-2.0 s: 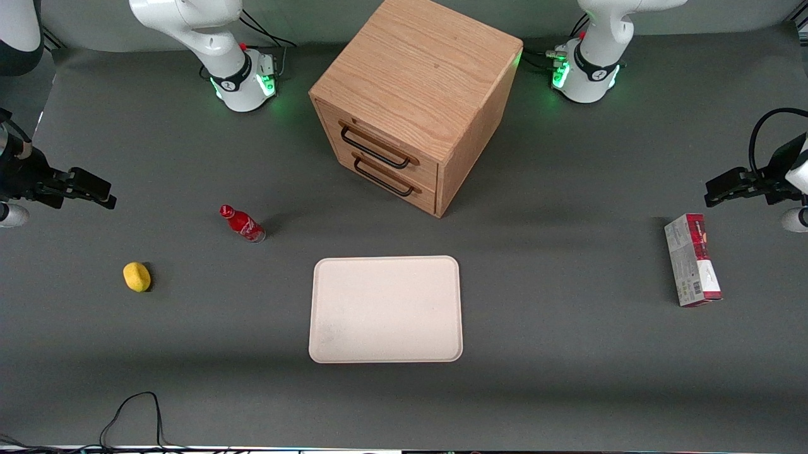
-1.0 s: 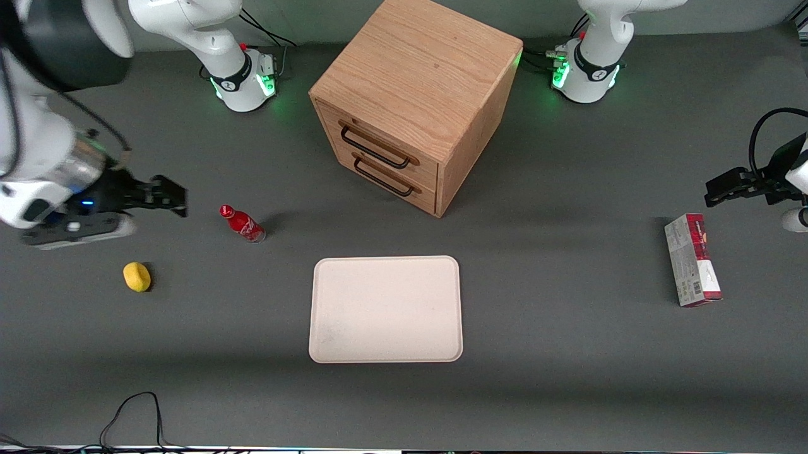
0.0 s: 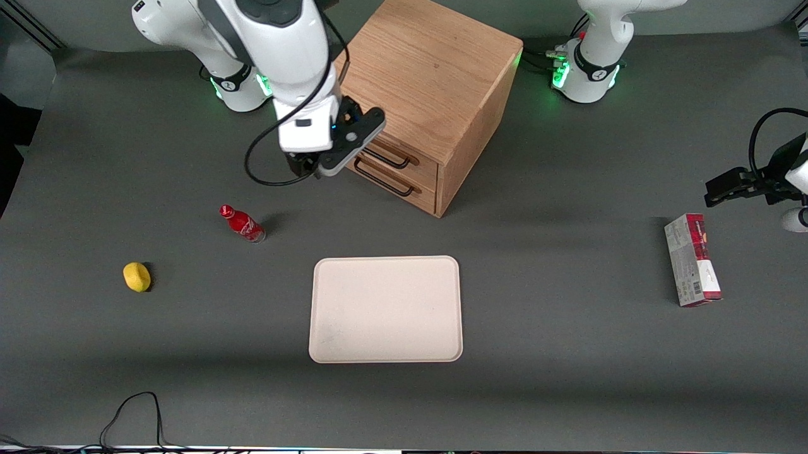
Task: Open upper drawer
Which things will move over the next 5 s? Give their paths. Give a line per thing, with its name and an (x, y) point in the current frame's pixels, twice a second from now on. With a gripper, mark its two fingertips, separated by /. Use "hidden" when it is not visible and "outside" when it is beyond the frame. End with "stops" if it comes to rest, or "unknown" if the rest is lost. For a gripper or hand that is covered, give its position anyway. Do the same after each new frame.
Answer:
wooden upper drawer with black handle: (408, 100) (408, 100) (408, 100) (408, 100) (408, 100) (408, 100) (408, 100) (406, 103) (398, 115) (389, 129) (383, 139)
gripper: (318, 174)/(352, 142) (341, 176)/(366, 140) (354, 179)/(375, 143) (356, 177)/(376, 140) (354, 181)/(373, 146) (353, 186)/(372, 152) (354, 188)/(373, 155) (349, 194)/(369, 161) (338, 206)/(359, 173) (325, 219)/(348, 187) (318, 232)/(341, 199)

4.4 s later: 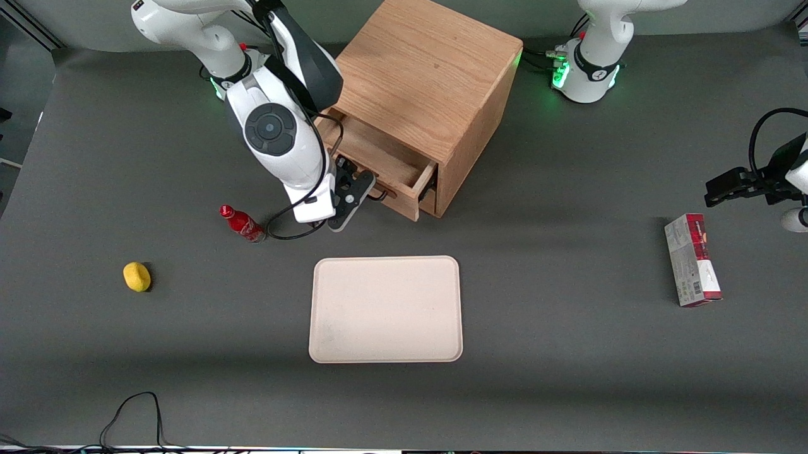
wooden upper drawer with black handle: (390, 127) (384, 137) (377, 147) (370, 158) (363, 170) (356, 180) stops
gripper: (326, 218)/(349, 185) (319, 232)/(341, 198) (313, 239)/(336, 206) (302, 252)/(328, 220) (295, 264)/(320, 231) (286, 273)/(312, 240) (281, 277)/(307, 244) (271, 278)/(301, 244) (207, 257)/(249, 226) (125, 235)/(177, 218) (72, 228)/(122, 220)

